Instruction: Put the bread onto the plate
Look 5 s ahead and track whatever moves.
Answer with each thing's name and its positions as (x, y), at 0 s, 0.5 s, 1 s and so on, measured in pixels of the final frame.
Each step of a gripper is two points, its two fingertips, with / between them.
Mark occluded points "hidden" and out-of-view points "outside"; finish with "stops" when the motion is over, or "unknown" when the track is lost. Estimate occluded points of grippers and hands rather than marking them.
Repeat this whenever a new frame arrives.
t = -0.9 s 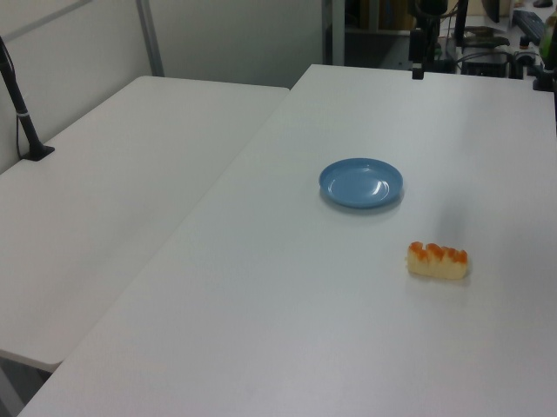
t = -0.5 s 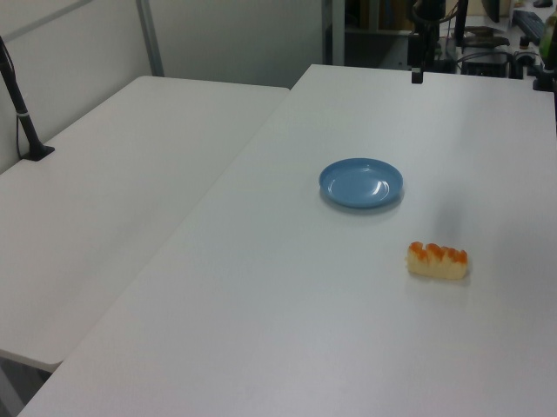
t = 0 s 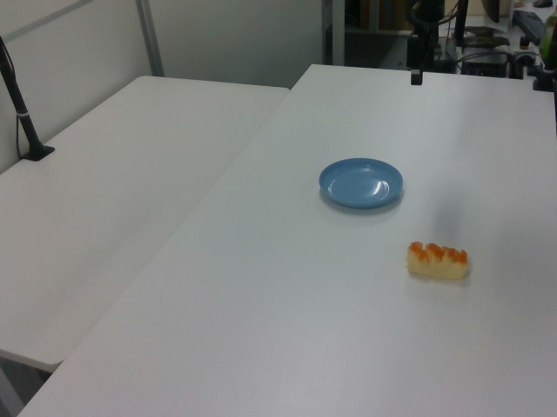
bread with orange top: (437, 262) (437, 262) (437, 262) (437, 262) (437, 262) (437, 262) (441, 214) (419, 123) (377, 124) (364, 162) (363, 174)
gripper: (428, 69)/(417, 85) (423, 74)/(414, 91) (435, 97)/(428, 119) (452, 156)/(445, 184) (446, 221)/(441, 253) (444, 248)/(442, 276) (448, 214)/(448, 221) (427, 121)/(427, 125) (381, 118)/(379, 123) (369, 160)/(366, 169) (370, 144)/(360, 165)

